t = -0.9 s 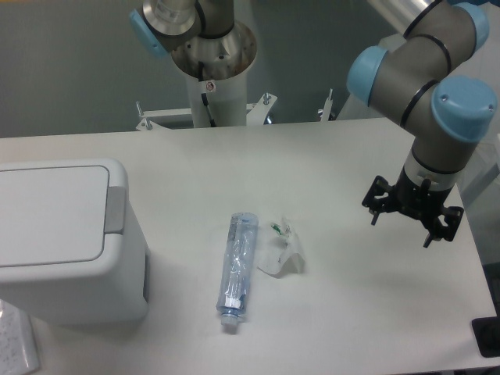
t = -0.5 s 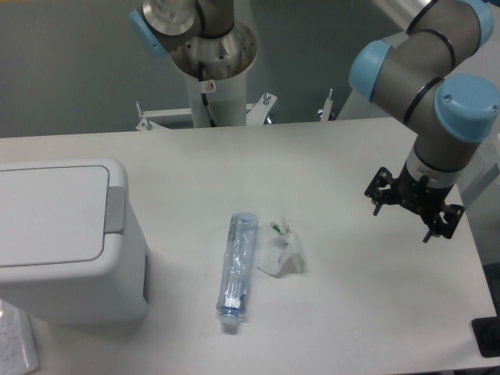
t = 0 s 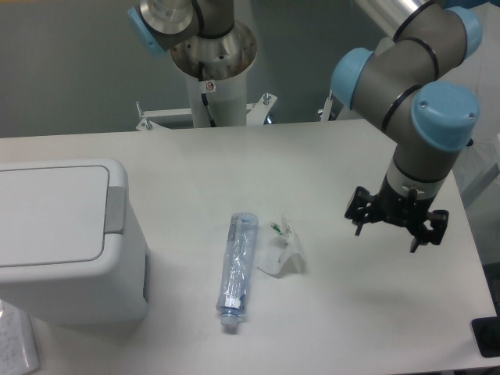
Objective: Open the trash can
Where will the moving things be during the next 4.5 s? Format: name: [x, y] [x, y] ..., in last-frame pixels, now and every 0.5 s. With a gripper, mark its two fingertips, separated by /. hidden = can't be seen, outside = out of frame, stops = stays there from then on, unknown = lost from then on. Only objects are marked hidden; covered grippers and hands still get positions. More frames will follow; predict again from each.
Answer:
gripper: [411, 248]/[360, 233] [364, 258]/[311, 246] [295, 259]/[238, 246] [236, 231]/[179, 213] [184, 235]/[128, 213] [178, 232]/[123, 211] [177, 237]/[122, 216] [187, 238]/[131, 218] [301, 259]/[244, 250] [377, 278]/[326, 263]

